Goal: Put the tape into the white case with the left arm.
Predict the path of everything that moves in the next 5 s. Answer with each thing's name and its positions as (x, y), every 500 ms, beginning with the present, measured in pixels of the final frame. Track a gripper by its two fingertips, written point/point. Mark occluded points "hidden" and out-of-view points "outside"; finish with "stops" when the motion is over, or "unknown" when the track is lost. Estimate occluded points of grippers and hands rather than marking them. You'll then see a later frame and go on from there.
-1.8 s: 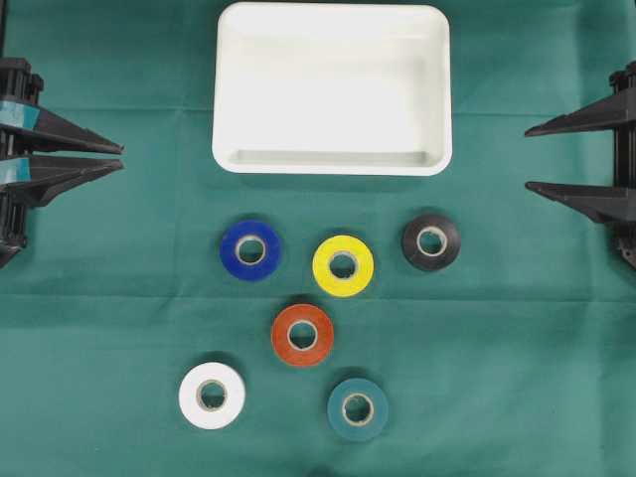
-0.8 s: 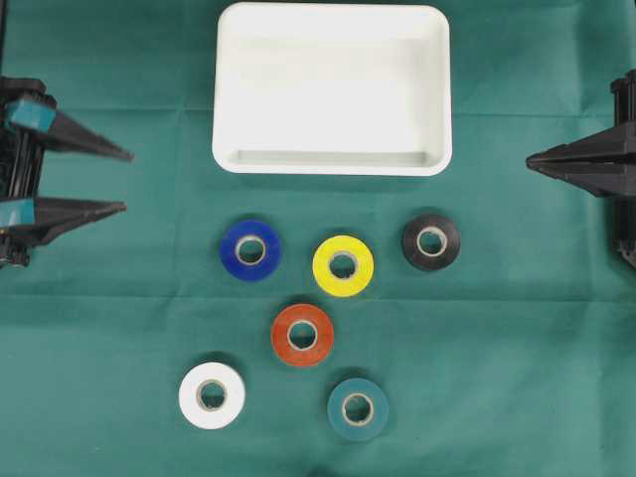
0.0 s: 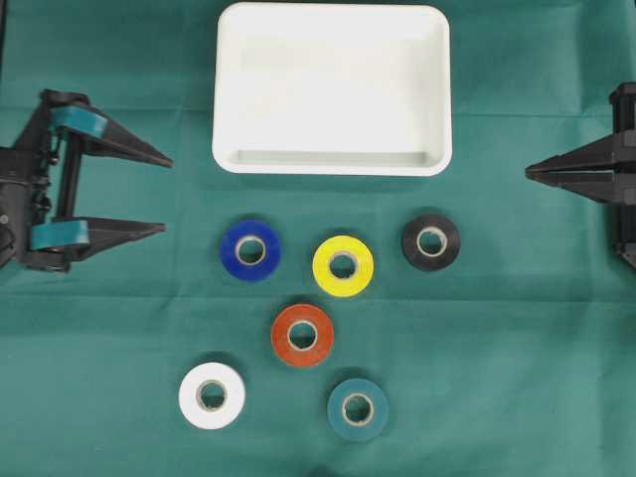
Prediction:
blue tape roll: (250, 249) (250, 249) (250, 249) (250, 249) (250, 249) (250, 249) (250, 249) (250, 249) (254, 251) (251, 259) (269, 228)
robot's left gripper: (168, 155)/(157, 238) (216, 176)/(207, 253) (246, 190)/(239, 262) (237, 174)/(233, 245) (228, 169)/(226, 238) (239, 178)/(238, 244) (252, 189)/(252, 252) (257, 196)/(257, 256) (260, 212)/(259, 245) (257, 227)/(256, 242) (257, 233)/(255, 250)
robot's right gripper: (548, 159)/(548, 159) (550, 176)/(550, 176) (552, 182)/(552, 182) stops

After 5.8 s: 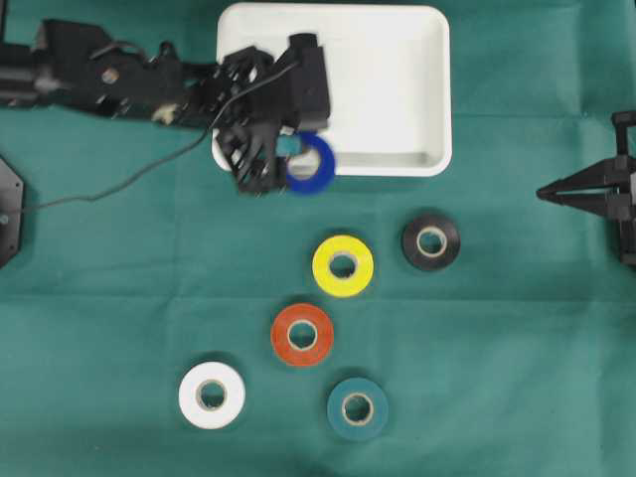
blue tape roll: (305, 163) (366, 135) (397, 128) stops
robot's left gripper: (307, 132)/(308, 148) (374, 102)/(376, 118) (401, 98)/(402, 114) (398, 76)/(403, 138) (381, 91)/(385, 152) (340, 166)/(334, 231) (263, 175)/(258, 240) (201, 175)/(195, 240) (168, 174)/(161, 239) (169, 216)/(152, 280) (214, 237)/(194, 301)

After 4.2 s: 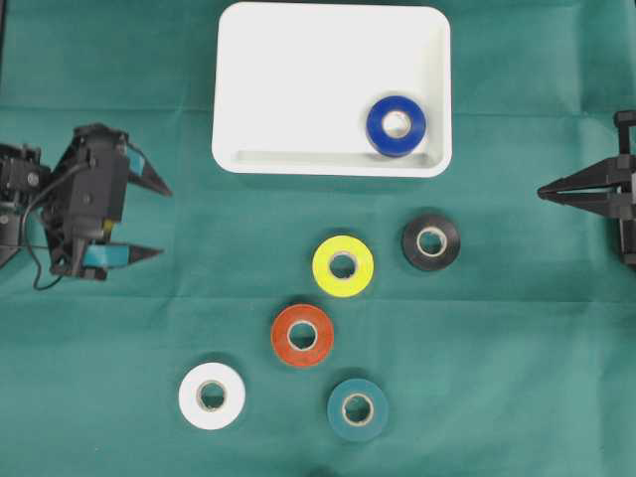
teal tape roll: (358, 409) (358, 409) (358, 409) (358, 409) (358, 409) (358, 409) (358, 407) (359, 408) (357, 412) (342, 380) (336, 287)
robot's left gripper: (170, 191)/(159, 255) (174, 216)/(156, 280) (256, 258)/(235, 322) (328, 304)/(306, 368) (372, 335)/(355, 399) (376, 352)/(358, 414) (377, 354)/(359, 414) (370, 376)/(365, 391) (376, 392)/(371, 410) (355, 362)/(350, 380) (345, 252)/(343, 269)

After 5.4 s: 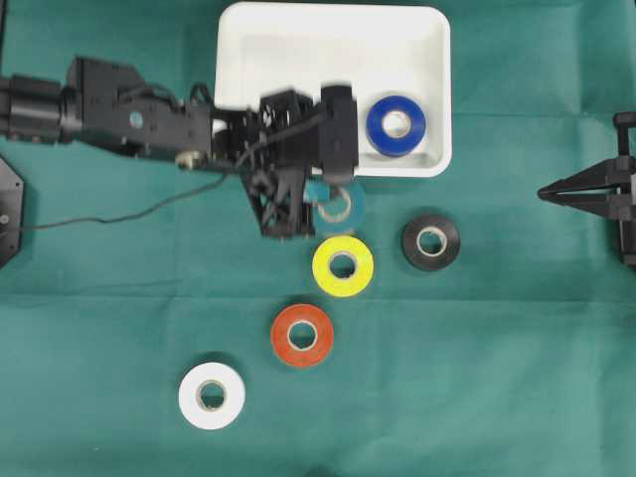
teal tape roll: (335, 207) (329, 135) (329, 130) (328, 128) (326, 125) stops
robot's left gripper: (341, 178)/(341, 194) (329, 104)/(332, 119) (328, 99)/(332, 119) (327, 84)/(338, 139) (298, 106)/(304, 166) (225, 124)/(229, 185) (177, 141)/(178, 203) (170, 175)/(163, 237) (141, 215)/(123, 275) (133, 226)/(112, 286) (160, 268)/(131, 324)

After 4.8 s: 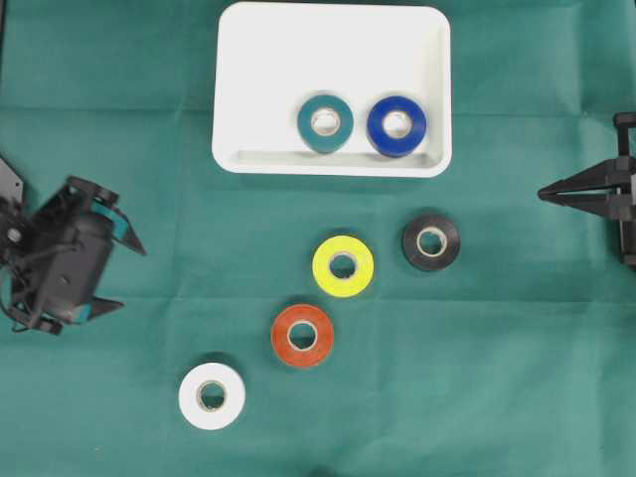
white tape roll: (212, 396) (212, 396) (212, 396) hidden (212, 395) (215, 393) (213, 397) (218, 373) (237, 312) (256, 251) (260, 183)
robot's left gripper: (144, 251)/(118, 309) (191, 303)/(159, 357) (235, 347)/(200, 400) (246, 353)/(212, 405) (247, 350)/(215, 400) (240, 369)/(231, 384) (240, 370)/(230, 385) (235, 377)/(224, 393) (254, 330)/(246, 347) (272, 231)/(268, 249) (270, 135)/(269, 152)

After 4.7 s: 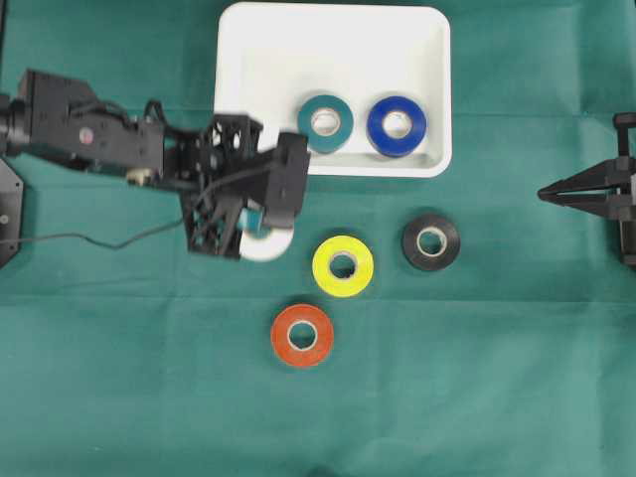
white tape roll: (262, 230) (259, 157) (257, 114) (261, 116) (267, 118) stops
robot's left gripper: (273, 198)/(270, 215) (267, 105)/(268, 122) (262, 84)/(264, 100) (262, 69)/(267, 113) (244, 71)/(250, 125) (190, 104)/(192, 160) (144, 130)/(143, 186) (136, 161)/(129, 217) (132, 206)/(117, 260) (134, 207)/(120, 261) (178, 212)/(165, 267)

